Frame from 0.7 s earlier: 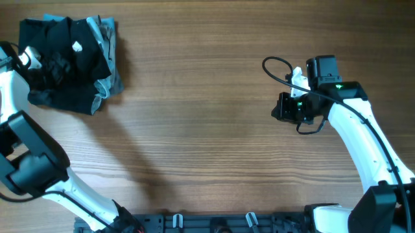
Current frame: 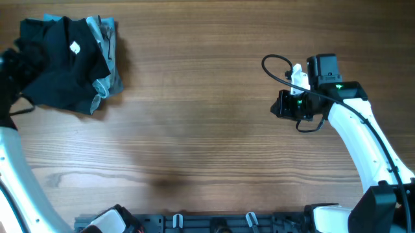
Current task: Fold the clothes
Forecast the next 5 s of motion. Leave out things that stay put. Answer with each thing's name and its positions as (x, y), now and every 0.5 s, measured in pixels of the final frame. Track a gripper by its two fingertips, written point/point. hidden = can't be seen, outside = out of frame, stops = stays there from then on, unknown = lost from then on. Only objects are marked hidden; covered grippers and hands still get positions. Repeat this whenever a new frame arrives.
robot's left gripper: (19, 68)/(47, 45) (126, 66)/(136, 61) (137, 47)/(137, 47) (135, 28)/(135, 28) (136, 29)/(136, 29) (137, 31)/(137, 31) (141, 38)/(141, 38) (137, 66)/(161, 55) (87, 70)/(126, 62) stops
robot's right gripper: (271, 110)/(274, 110) (270, 107)/(278, 109) (270, 110)/(279, 113) (270, 110)/(279, 113) (269, 110)/(279, 113) (269, 110)/(279, 113) (269, 110)/(279, 113) (271, 96)/(285, 97) (289, 89)/(323, 88) (282, 89)/(315, 91) (293, 88)/(331, 81)

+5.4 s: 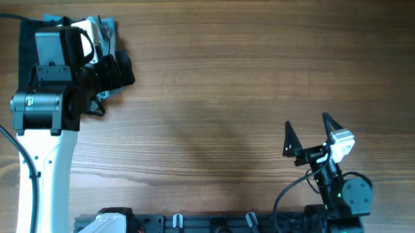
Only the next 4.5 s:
robot's left gripper: (89, 69)/(128, 62) (89, 69)/(128, 62) (89, 69)/(128, 62) (87, 64)/(127, 57) (80, 97)/(121, 93) (87, 125)/(125, 122) (106, 127)/(136, 122) (83, 118)/(115, 113) (98, 128)/(128, 119) (98, 128)/(128, 120)
robot's right gripper: (287, 122)/(322, 114) (281, 125)/(314, 117) stops

